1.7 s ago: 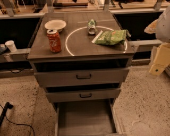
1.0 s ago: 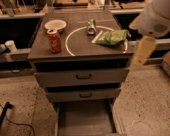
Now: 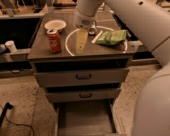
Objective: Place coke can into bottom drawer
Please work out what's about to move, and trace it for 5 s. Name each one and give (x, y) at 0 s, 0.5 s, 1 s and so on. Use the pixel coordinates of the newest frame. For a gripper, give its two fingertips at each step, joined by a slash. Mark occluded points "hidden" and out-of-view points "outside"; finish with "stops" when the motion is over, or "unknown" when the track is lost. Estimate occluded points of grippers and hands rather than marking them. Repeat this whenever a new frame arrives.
robot gripper: (79, 53)/(75, 27) (69, 51)/(67, 27) (63, 49)/(62, 30) (58, 48)/(58, 33) (53, 47)/(54, 36) (53, 47)/(54, 37) (53, 48)/(54, 37) (53, 47)/(54, 37) (54, 48)/(54, 33) (54, 48)/(54, 29) (52, 48)/(52, 29)

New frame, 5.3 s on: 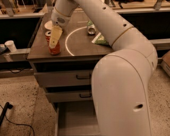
red coke can: (53, 43) (53, 42) (53, 42) (53, 41) (66, 49) (77, 60) (77, 65) (79, 71) (80, 77) (81, 86) (81, 98)
robot gripper: (52, 48)/(52, 29) (51, 46)/(52, 34) (50, 46)/(51, 35) (50, 46)/(51, 34) (61, 55)/(64, 41) (72, 66)/(75, 51) (71, 71)/(75, 57) (74, 77)/(77, 64) (76, 83)/(78, 71) (77, 91)/(80, 79) (77, 103)/(80, 92)

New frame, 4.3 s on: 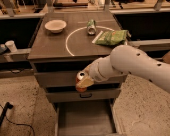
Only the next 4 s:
red coke can: (81, 82) (81, 94) (81, 106) (81, 115) (84, 116) (85, 114) (83, 116) (81, 118) (82, 120)
robot gripper: (77, 87)/(80, 75) (77, 99)/(80, 88) (77, 111)/(79, 101) (77, 119)/(80, 109) (80, 120)/(83, 110) (82, 118)/(84, 109) (80, 120)/(82, 111) (79, 121)/(81, 113) (79, 123)/(81, 115)

